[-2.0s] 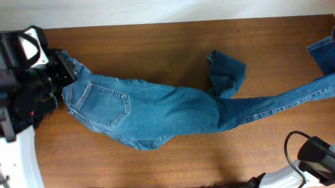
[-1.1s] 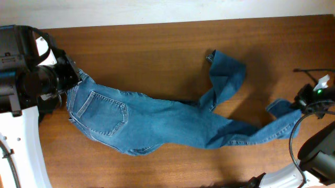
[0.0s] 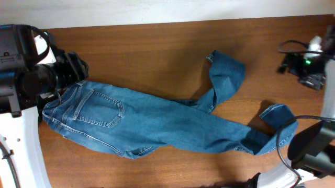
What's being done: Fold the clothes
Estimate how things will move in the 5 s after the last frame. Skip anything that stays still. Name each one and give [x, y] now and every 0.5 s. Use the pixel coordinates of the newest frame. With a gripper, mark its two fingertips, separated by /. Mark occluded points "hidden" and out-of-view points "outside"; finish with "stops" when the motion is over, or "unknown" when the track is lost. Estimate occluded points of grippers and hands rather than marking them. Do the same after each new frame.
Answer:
blue denim jeans: [157, 120] [157, 120] [157, 120] [157, 120] [157, 120] [157, 120] [156, 117] [155, 112] [152, 102] [161, 90] [180, 85]
robot's left gripper: [65, 78]/[86, 66] [69, 74]/[90, 63] [72, 66]/[96, 54] [79, 67]/[102, 56] [84, 74]/[106, 64] [82, 73]/[104, 63] [89, 87]/[103, 79] [94, 74]/[94, 74] [84, 48]/[84, 48] [96, 43]/[96, 43] [85, 34]/[85, 34]
robot's right gripper: [274, 69]/[298, 80] [231, 48]/[256, 49] [214, 54]/[236, 53] [208, 53]/[230, 54] [210, 53]/[232, 55] [209, 58]/[230, 59] [209, 58]/[230, 59] [222, 60]/[222, 60] [232, 33]/[232, 33] [271, 17]/[271, 17] [288, 9]/[288, 9]

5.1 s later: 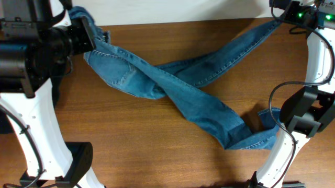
blue denim jeans: [184, 85] [184, 88] [193, 92] [199, 96] [198, 99] [197, 100] [197, 100] [197, 100] [197, 99] stops
robot's left gripper: [90, 34]/[90, 34] [107, 63]/[107, 63] [106, 87]/[106, 87] [103, 107]/[103, 107] [94, 128]/[115, 122] [93, 108]/[112, 104] [103, 77]/[125, 76] [120, 76]/[132, 75] [125, 66]/[125, 66] [119, 67]/[129, 67] [119, 68]/[129, 68]
robot's right gripper: [287, 10]/[287, 10] [284, 26]/[284, 27] [295, 35]/[295, 35] [315, 46]/[315, 46] [301, 52]/[323, 61] [309, 40]/[333, 50] [279, 45]/[302, 54] [248, 55]/[271, 61] [244, 59]/[268, 65] stops

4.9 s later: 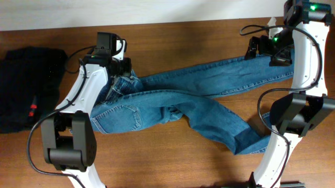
blue denim jeans: [197, 97] [197, 97] [198, 84] [198, 78] [199, 74] stops
robot's left gripper: [119, 67]/[129, 67] [126, 70]/[126, 70] [115, 32]/[115, 32] [97, 25]/[121, 28] [93, 44]/[117, 46] [91, 54]/[114, 56] [94, 56]/[117, 57] stops
robot's right gripper: [245, 59]/[268, 64] [245, 58]/[268, 64] [246, 59]/[271, 64] [250, 60]/[274, 64] [281, 51]/[310, 62] [266, 75]/[292, 86] [280, 84]/[307, 102] [260, 107]/[283, 125] [255, 113]/[274, 132] [261, 114]/[277, 131] [266, 123]/[267, 125]

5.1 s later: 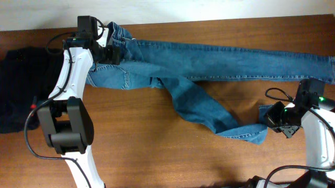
blue denim jeans: [199, 74] [202, 72] [206, 68] [208, 68] [210, 71] [212, 73] [212, 73] [212, 73] [210, 74] stops
robot's left gripper: [94, 56]/[117, 57] [94, 56]/[117, 57] [94, 56]/[117, 57] [94, 56]/[117, 57] [94, 56]/[117, 57] [94, 56]/[117, 57] [94, 56]/[117, 57] [94, 56]/[117, 57] [94, 57]/[117, 58] [94, 92]/[118, 89] [98, 99]/[124, 97]
robot's right gripper: [267, 123]/[267, 124] [287, 103]/[288, 103] [315, 85]/[315, 85] outside [327, 79]/outside [333, 81]/outside [279, 79]/[298, 89] [252, 82]/[272, 91] [249, 83]/[271, 92] stops

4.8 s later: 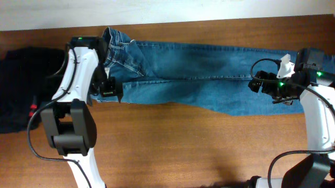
blue denim jeans: [208, 74] [208, 74] [207, 74] [205, 75] [203, 76] [201, 77] stops
robot's left gripper: [94, 106]/[119, 102] [103, 73]/[130, 71] [114, 67]/[131, 65] [123, 79]/[133, 79] [125, 104]/[126, 104] [130, 123]/[130, 123] [130, 108]/[130, 108] [124, 94]/[141, 93] [113, 94]/[134, 88] stops
robot's right gripper: [249, 85]/[271, 94] [249, 86]/[271, 95] [249, 87]/[271, 96] [248, 88]/[271, 98] [249, 89]/[272, 99] [250, 90]/[273, 99] [250, 90]/[273, 99] [240, 89]/[264, 95] [226, 89]/[247, 84] [247, 77]/[265, 80] [240, 77]/[260, 90]

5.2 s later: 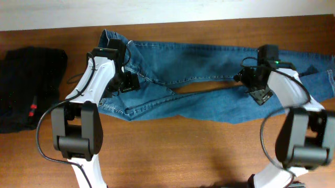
blue denim jeans: [199, 78] [199, 78] [198, 78] [193, 73] [190, 71] [188, 69] [187, 69] [194, 77] [194, 78] [196, 81] [199, 85]
robot's right gripper: [238, 81]/[254, 98] [238, 87]/[246, 98] [245, 89]/[245, 89] [250, 61]/[250, 62] [252, 55]/[252, 55] [251, 52]/[251, 52] [260, 47]/[261, 47] [245, 93]/[245, 93] [254, 109]/[254, 109] [267, 123]/[267, 123] [268, 131]/[269, 132]

